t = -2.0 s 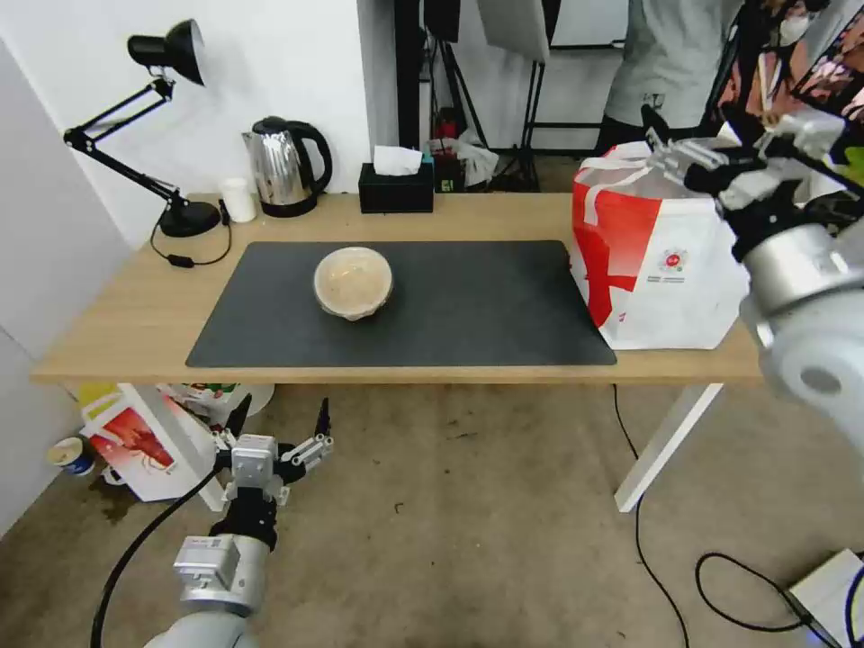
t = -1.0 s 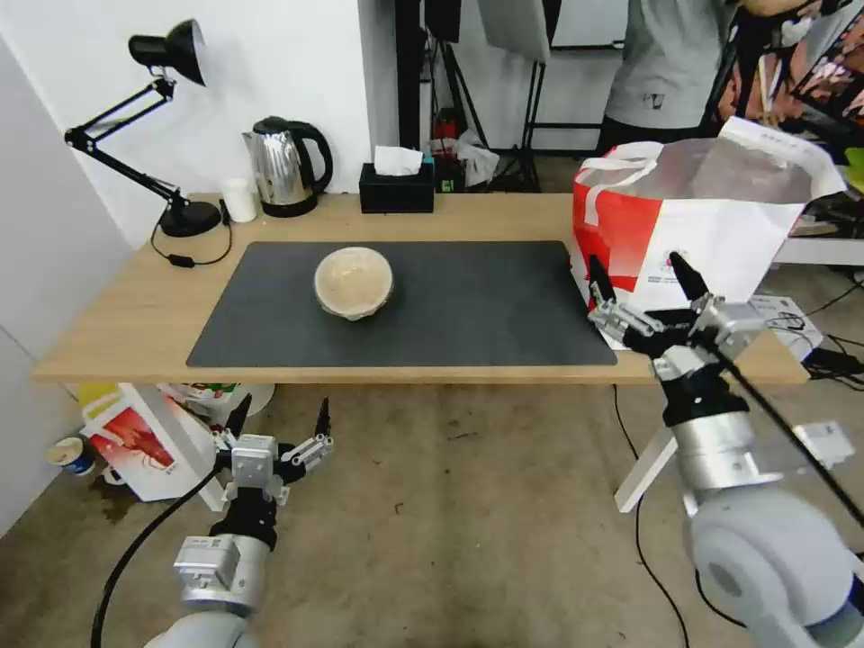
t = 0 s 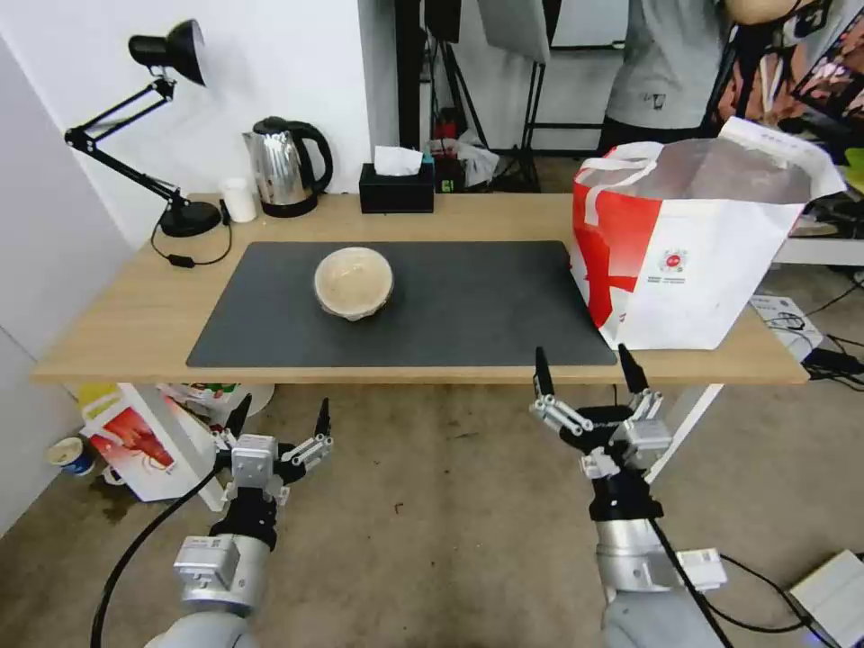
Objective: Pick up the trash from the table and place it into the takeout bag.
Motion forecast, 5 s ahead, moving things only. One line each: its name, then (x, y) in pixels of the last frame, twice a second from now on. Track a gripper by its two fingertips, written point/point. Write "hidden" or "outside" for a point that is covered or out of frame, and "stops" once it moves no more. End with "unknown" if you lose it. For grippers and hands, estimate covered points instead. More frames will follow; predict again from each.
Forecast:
robot's left gripper: (253, 398)/(325, 402) (253, 398)/(325, 402) (253, 398)/(325, 402) (253, 398)/(325, 402) (253, 398)/(325, 402) (253, 398)/(325, 402) (253, 398)/(325, 402) (253, 398)/(325, 402) (247, 387)/(316, 392) (193, 360)/(265, 369) (120, 333)/(210, 351)
robot's right gripper: (620, 342)/(541, 346) (606, 366)/(528, 371) (605, 378)/(529, 383) (593, 391)/(520, 398) (594, 386)/(521, 393) stops

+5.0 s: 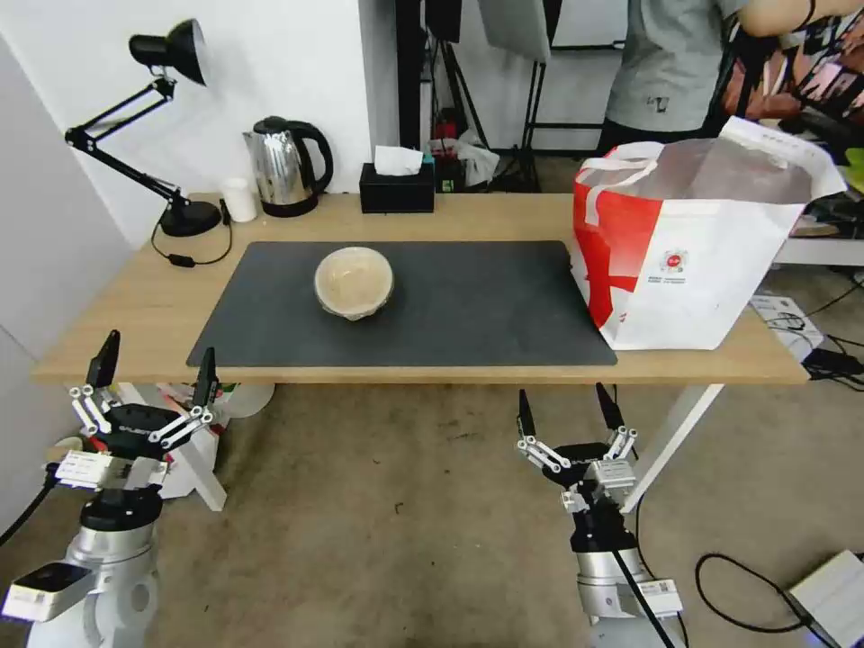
robot's left gripper: (120, 333)/(210, 351) (127, 291)/(226, 324) (151, 277)/(239, 314) (170, 248)/(253, 294) (215, 248)/(285, 297) (265, 250)/(322, 295) (278, 244)/(331, 292) (287, 236)/(337, 293) (297, 238)/(342, 289) (305, 239)/(350, 292) (311, 253)/(351, 307)

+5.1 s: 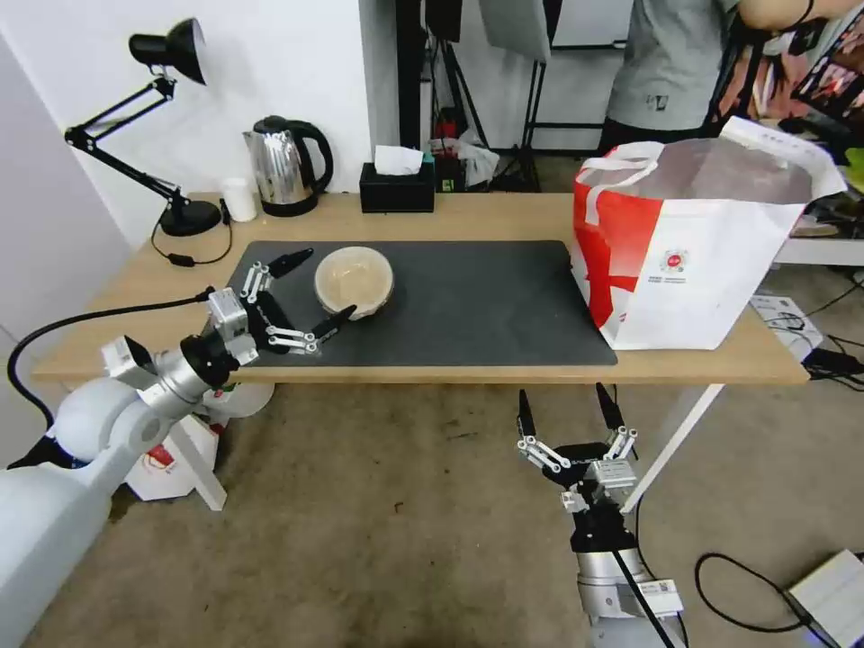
robot's left gripper: (313, 255)/(353, 308) (313, 256)/(353, 307) (306, 253)/(347, 295) (306, 251)/(348, 291) (291, 249)/(332, 299) (271, 237)/(308, 302) (274, 238)/(305, 308) (277, 242)/(304, 310) (299, 242)/(321, 308) (299, 233)/(321, 299) (308, 234)/(325, 300)

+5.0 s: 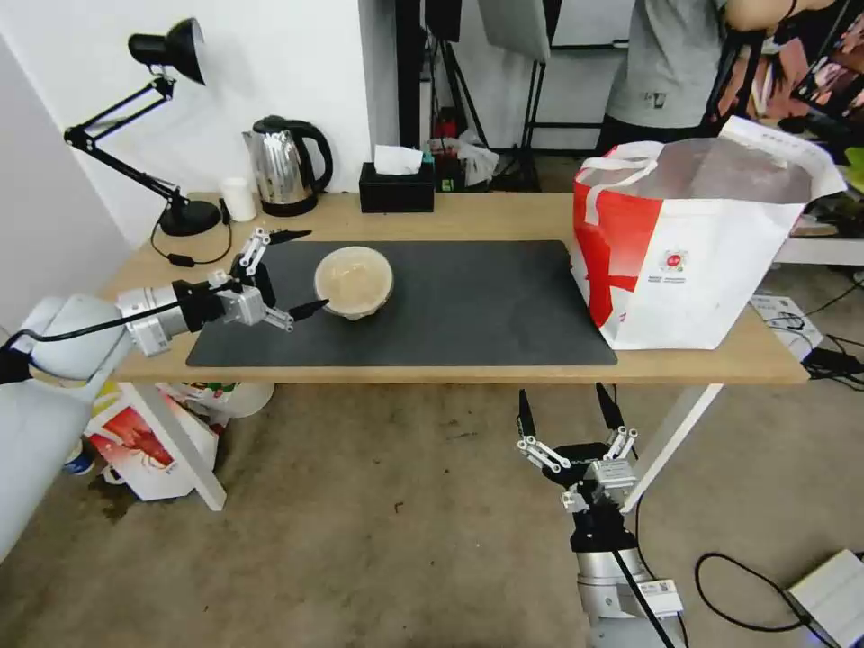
robot's left gripper: (308, 234)/(325, 300) (314, 253)/(326, 317) (328, 253)/(336, 317) (331, 244)/(337, 307) (334, 244)/(338, 305) (336, 251)/(337, 312) (330, 251)/(330, 311) (330, 248)/(328, 307) (327, 254)/(324, 311) (335, 259)/(331, 315) (335, 256)/(330, 311)

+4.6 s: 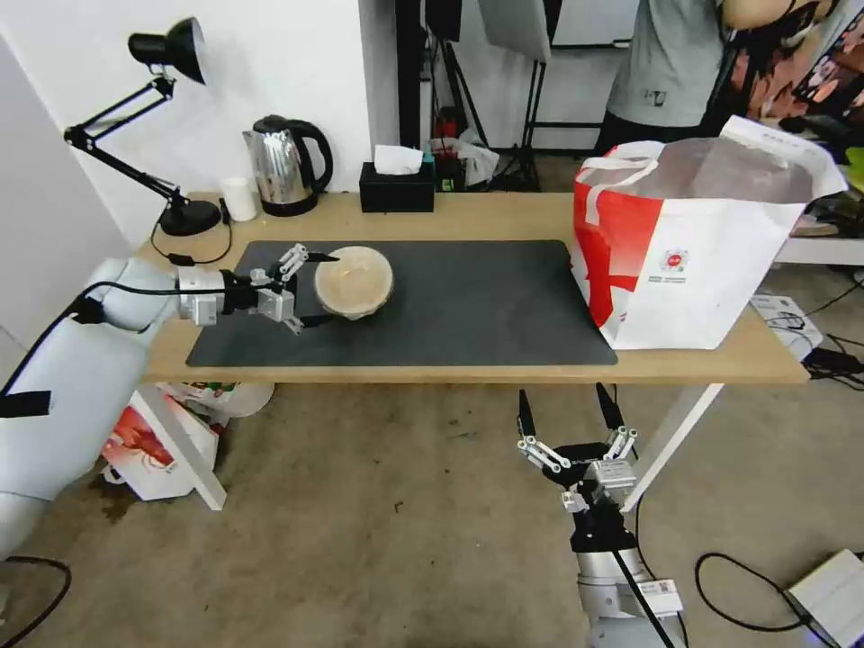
beige disposable bowl: (354, 283) (354, 283) (354, 282) (354, 282) (354, 282) (354, 282) (354, 282) (353, 276) (351, 269) (363, 254) (388, 218)
robot's left gripper: (336, 260)/(332, 316) (333, 256)/(327, 311) (322, 257)/(317, 311) (321, 258)/(315, 312) (323, 255)/(317, 309) (330, 260)/(323, 313) (340, 266)/(331, 314) (341, 280)/(337, 301) (333, 287)/(333, 287) (343, 277)/(342, 277) (370, 240)/(370, 240)

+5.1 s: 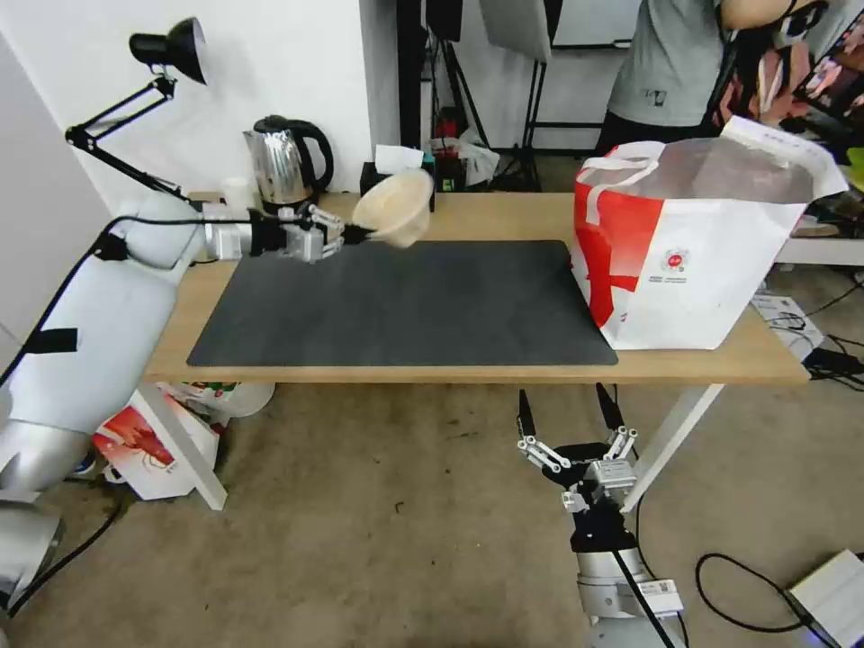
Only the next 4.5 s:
beige disposable bowl: (394, 209) (434, 178) (474, 146) (521, 112) (588, 99) (656, 98) (702, 108) (706, 123) (661, 168) (636, 199)
robot's left gripper: (376, 229)/(376, 230) (411, 203)/(411, 203) (455, 170)/(455, 170) (493, 134)/(493, 134) (557, 120)/(557, 120) (615, 123)/(615, 123) (674, 126)/(674, 126) (664, 147)/(664, 148) (660, 144)/(651, 159) (671, 112)/(637, 173)

